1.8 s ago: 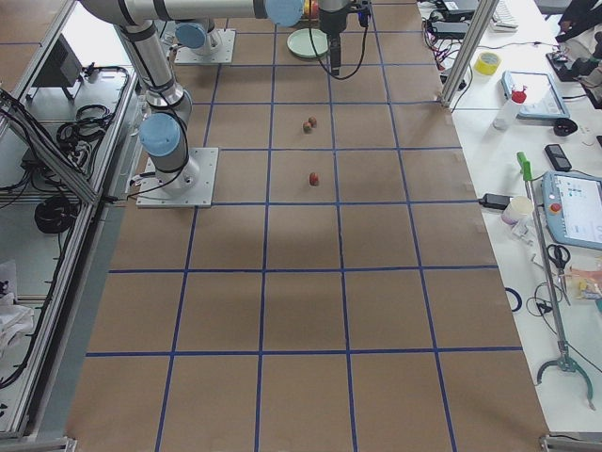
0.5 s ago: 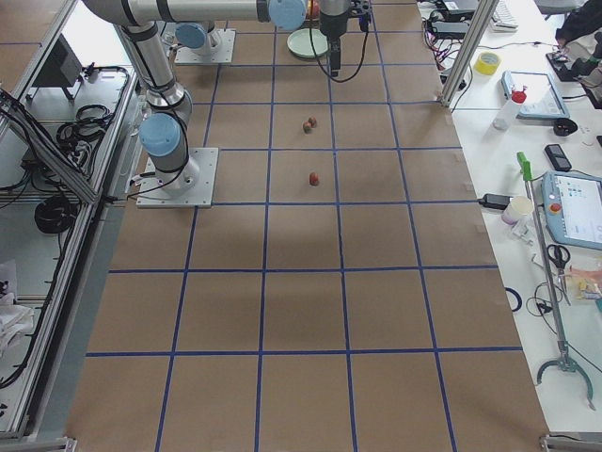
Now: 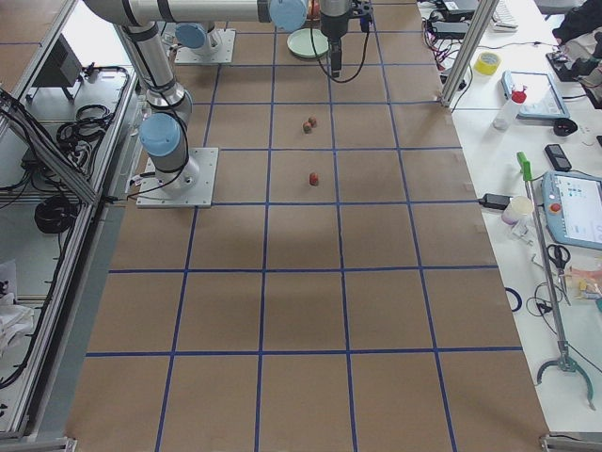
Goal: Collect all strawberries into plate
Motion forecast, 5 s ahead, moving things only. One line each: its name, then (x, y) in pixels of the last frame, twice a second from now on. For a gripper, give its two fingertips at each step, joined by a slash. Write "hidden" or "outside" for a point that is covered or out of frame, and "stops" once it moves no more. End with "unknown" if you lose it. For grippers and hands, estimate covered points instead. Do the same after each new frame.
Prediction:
red strawberry: (312, 121) (312, 121) (312, 121) (312, 121) (312, 121) (313, 120) (314, 117) (315, 114) (313, 104) (310, 94) (307, 83)
robot's right gripper: (333, 57)/(336, 77) (332, 57)/(334, 77) (327, 65)/(331, 84) (325, 90)/(333, 107) (316, 105)/(327, 120) (310, 111)/(320, 124) (307, 119)/(313, 127) (311, 115)/(315, 120) (309, 86)/(311, 91) (300, 80)/(301, 85) (304, 70)/(305, 84)

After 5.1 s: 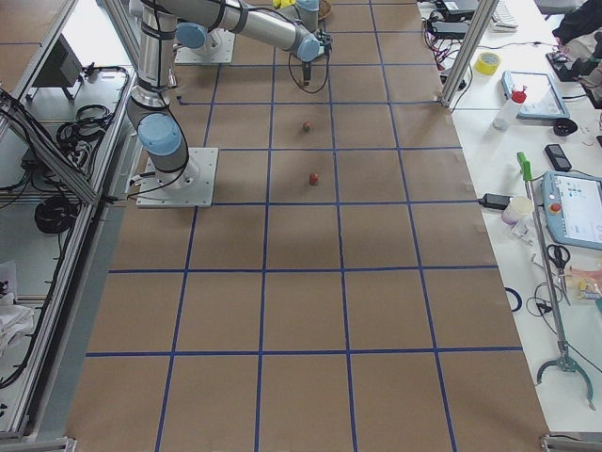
red strawberry: (307, 127) (307, 127) hidden hidden hidden (308, 127) (308, 127) (308, 127) (306, 113) (303, 97) (302, 88)
robot's right gripper: (305, 71)/(306, 86) (311, 102)/(310, 118) (307, 119)/(307, 135) (305, 122)/(305, 138) (307, 122)/(308, 137) (307, 122)/(307, 136) (307, 124)/(307, 135) (308, 125)/(308, 132) (312, 110)/(312, 117) (305, 89)/(304, 95) (302, 85)/(301, 92)

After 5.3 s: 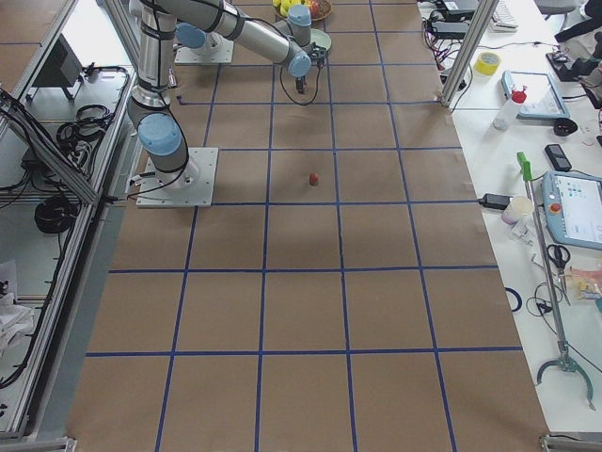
red strawberry: (313, 178) (313, 178) (313, 178) (313, 178) (313, 178) (314, 175) (317, 168) (321, 160) (322, 142) (323, 118) (324, 93)
robot's right gripper: (302, 80)/(300, 93) (313, 84)/(312, 100) (328, 123)/(329, 141) (323, 154)/(321, 173) (320, 166)/(318, 183) (315, 174)/(313, 187) (313, 177)/(312, 185) (317, 171)/(317, 178) (326, 125)/(326, 131) (322, 102)/(321, 108) (323, 85)/(322, 91)

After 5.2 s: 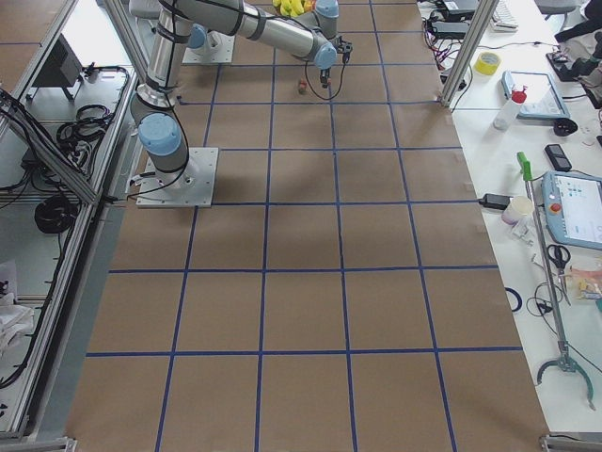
robot's left gripper: outside outside outside outside outside (323, 12)/(329, 22) (330, 37)/(338, 46) (330, 55)/(339, 65) (325, 67)/(332, 77) (321, 73)/(326, 81) (324, 77)/(324, 78)
robot's right gripper: (325, 82)/(324, 88) (321, 82)/(319, 88) (319, 75)/(315, 88) (320, 72)/(317, 87) (330, 84)/(328, 103) (338, 53)/(340, 73) (339, 43)/(343, 62) stops

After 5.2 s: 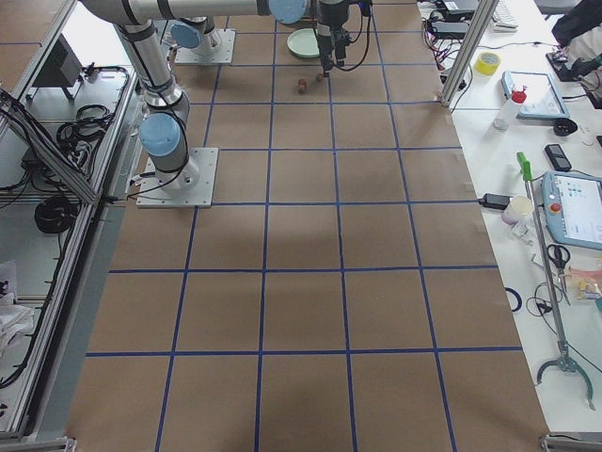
robot's left gripper: (325, 76)/(325, 76) (330, 68)/(331, 70) (318, 68)/(323, 76) (313, 70)/(319, 81) (316, 76)/(319, 80) (322, 55)/(324, 60) (316, 34)/(318, 39) (309, 33)/(311, 39) (310, 28)/(315, 41) (311, 40)/(320, 53) (303, 58)/(316, 69)

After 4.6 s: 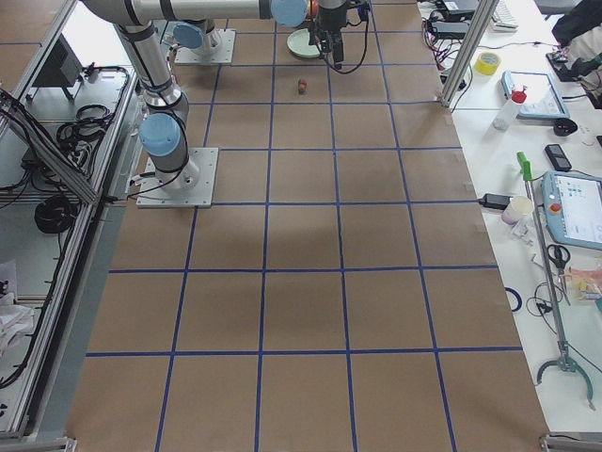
red strawberry: (302, 84) (302, 84) (302, 84) (303, 82) (305, 77) (308, 72) (309, 69) hidden hidden hidden hidden
robot's left gripper: (309, 46)/(320, 58) (301, 64)/(315, 74) (297, 71)/(312, 81) (292, 74)/(306, 85) (292, 78)/(302, 86) (297, 79)/(301, 83) (310, 64)/(314, 68) (315, 40)/(319, 44) (310, 37)/(313, 41) (306, 30)/(315, 43) (310, 47)/(319, 58)

